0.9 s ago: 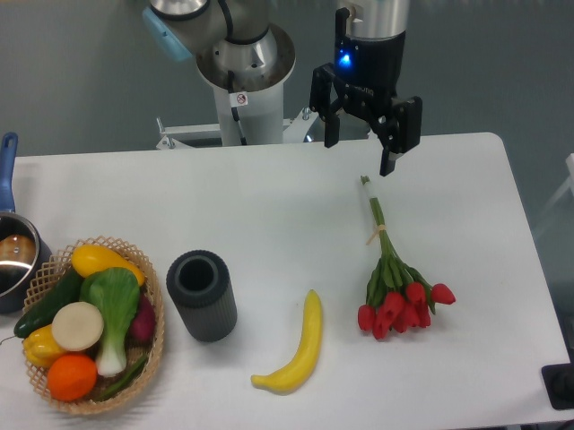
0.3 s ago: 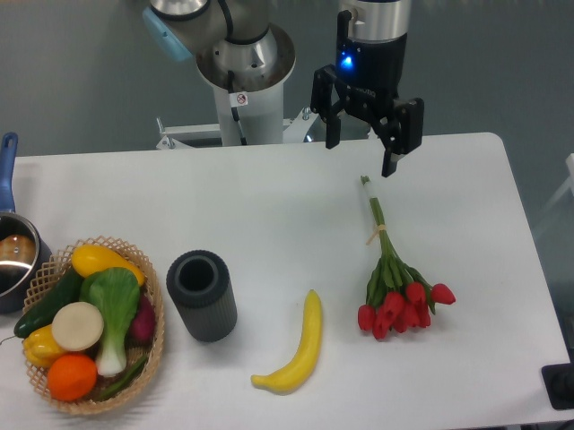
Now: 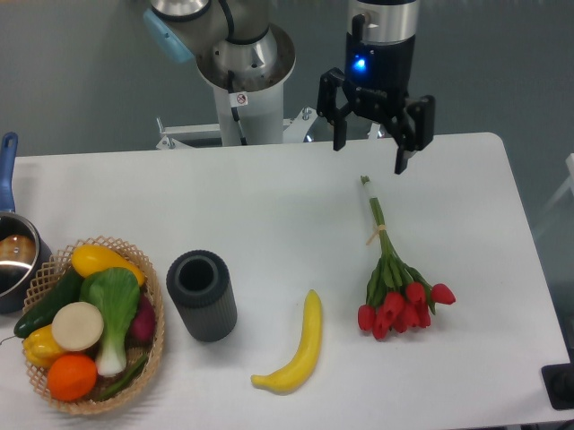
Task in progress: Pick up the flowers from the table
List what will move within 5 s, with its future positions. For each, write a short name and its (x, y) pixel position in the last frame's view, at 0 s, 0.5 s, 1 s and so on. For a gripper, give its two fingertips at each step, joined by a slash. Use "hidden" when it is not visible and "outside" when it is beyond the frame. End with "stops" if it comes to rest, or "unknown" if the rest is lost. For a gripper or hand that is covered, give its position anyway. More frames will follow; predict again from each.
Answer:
gripper: (396, 169)/(340, 147) (427, 157)/(367, 148) (430, 170)/(376, 161) (429, 205)/(380, 196) (436, 228)/(391, 223) (418, 250)/(375, 245) (415, 261)/(371, 256) (414, 266)/(371, 261) (410, 269)/(373, 265) (403, 270)/(380, 268) (404, 270)/(382, 267)

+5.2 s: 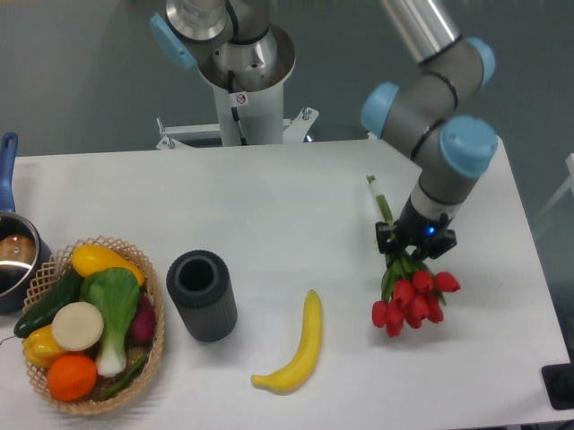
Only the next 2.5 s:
red tulip bouquet: (409, 273) (400, 256) (390, 238) (359, 213) (342, 203) (340, 203)
gripper: (409, 265)/(387, 263) (417, 242)/(389, 239) (396, 237)/(363, 228) (357, 226)/(322, 211) (345, 227)/(309, 210) (347, 230)/(311, 212)

